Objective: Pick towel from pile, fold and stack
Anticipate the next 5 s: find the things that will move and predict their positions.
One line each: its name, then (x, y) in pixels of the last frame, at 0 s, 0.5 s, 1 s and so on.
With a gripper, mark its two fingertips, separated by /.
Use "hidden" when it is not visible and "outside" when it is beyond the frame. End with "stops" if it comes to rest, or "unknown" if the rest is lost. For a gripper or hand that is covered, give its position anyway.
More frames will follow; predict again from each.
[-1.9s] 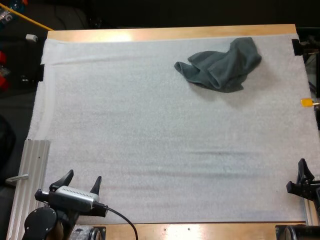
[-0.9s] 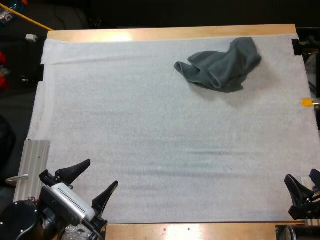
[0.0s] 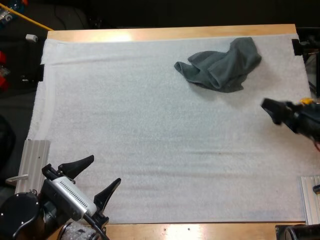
dark grey towel: (227, 62) (227, 62) (227, 62) (227, 62) (228, 68) (234, 108) (241, 156) (208, 152) (182, 144) (166, 138) (168, 135)
robot's right gripper: (262, 102)/(282, 98) (230, 79)/(248, 83) (219, 73)/(233, 81) (222, 72)/(222, 72) (232, 49)/(233, 49) (257, 88)/(257, 88) (251, 135)/(251, 134) (181, 122)/(181, 122) (145, 113)/(145, 112) (138, 110)/(154, 101) (168, 130)/(185, 119)

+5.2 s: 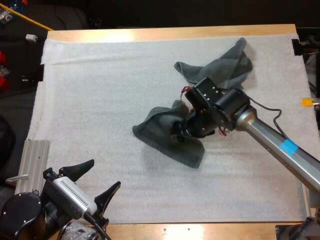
dark grey towel: (169, 134) (169, 134) (169, 134) (169, 134) (170, 135) (179, 145) (183, 148) stops
robot's left gripper: (94, 166)/(117, 184) (93, 167)/(116, 184) (93, 173)/(116, 189) (94, 176)/(117, 191) (96, 177)/(118, 193) (104, 160)/(127, 173) (132, 149)/(151, 158) (146, 147)/(163, 153) (155, 153)/(164, 156) (161, 157)/(162, 157) (154, 150)/(155, 150)
robot's right gripper: (174, 136)/(192, 125) (203, 157)/(221, 146) (194, 167)/(212, 164) (189, 164)/(202, 165) (194, 163)/(196, 163) (219, 173)/(221, 173) (222, 173)/(224, 173) (223, 173)/(224, 173) (223, 172)/(224, 172) (223, 171)/(224, 171) (230, 143)/(231, 143)

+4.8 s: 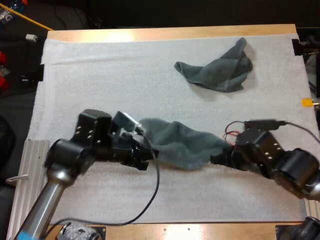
dark grey towel: (183, 144) (181, 151) (179, 157) (178, 164) (178, 160) (178, 156) (178, 152) stops
robot's left gripper: (159, 150)/(159, 150) (144, 168)/(144, 168) (136, 162)/(136, 162) (148, 136)/(148, 136) (151, 132)/(151, 132) (144, 122)/(153, 121) (147, 108)/(162, 107) (138, 101)/(155, 103) (116, 131)/(136, 136) (105, 167)/(125, 172) (108, 178)/(128, 181)
robot's right gripper: (226, 148)/(227, 147) (236, 157)/(237, 156) (230, 162)/(231, 162) (216, 134)/(217, 134) (212, 128)/(213, 128) (203, 116)/(210, 118) (200, 95)/(215, 97) (210, 98)/(227, 94) (234, 129)/(253, 123) (252, 169)/(272, 164) (237, 181)/(253, 176)

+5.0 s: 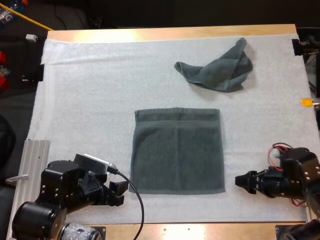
robot's left gripper: (108, 178)/(128, 181) (109, 174)/(128, 177) (109, 174)/(129, 177) (110, 174)/(129, 177) (114, 180)/(133, 184) (121, 188)/(138, 193) (121, 188)/(138, 193) (121, 188)/(138, 193) (121, 188)/(138, 193) (122, 186)/(139, 191) (129, 182)/(146, 187)
robot's right gripper: (237, 181)/(253, 176) (227, 180)/(242, 177) (218, 184)/(231, 181) (218, 183)/(225, 182) (223, 182)/(223, 182) (228, 187)/(230, 186) (220, 183)/(230, 183) (217, 185)/(226, 185) (221, 185)/(222, 185) (230, 185)/(230, 185) (233, 185)/(233, 185)

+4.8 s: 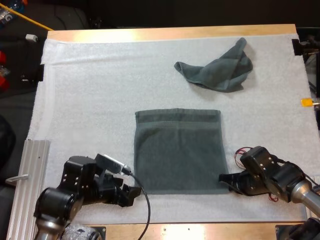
dark grey towel: (180, 152) (180, 152) (180, 152) (180, 154) (182, 157) (180, 152) (180, 143) stops
robot's left gripper: (124, 182)/(141, 187) (133, 184)/(150, 188) (140, 186)/(154, 187) (145, 189)/(147, 189) (141, 198)/(141, 198) (148, 161)/(148, 161) (146, 136)/(146, 135) (144, 131)/(147, 130) (145, 112)/(155, 109) (127, 125)/(142, 125) (117, 149)/(133, 151)
robot's right gripper: (232, 185)/(233, 185) (233, 185)/(233, 185) (233, 185)/(233, 185) (233, 185)/(233, 185) (237, 187)/(237, 187) (217, 157)/(217, 157) (221, 131)/(221, 131) (224, 125)/(225, 126) (206, 107)/(230, 110) (213, 129)/(242, 123) (226, 149)/(256, 140)

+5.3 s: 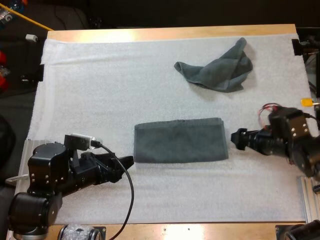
dark grey towel: (180, 142) (180, 142) (180, 142) (180, 142) (202, 142) (225, 143) (216, 145) (210, 144) stops
robot's left gripper: (117, 157)/(132, 156) (117, 164)/(132, 160) (117, 165)/(132, 161) (117, 165)/(132, 161) (117, 165)/(132, 161) (117, 165)/(132, 162) (117, 168)/(132, 164) stops
robot's right gripper: (235, 139)/(263, 133) (235, 133)/(257, 132) (226, 134)/(244, 136) (205, 137)/(223, 137) (217, 145)/(218, 145) (265, 137)/(265, 137) (224, 143)/(225, 143) (198, 145)/(208, 145) (179, 151)/(195, 149) (170, 159)/(186, 156) (184, 146)/(202, 138)

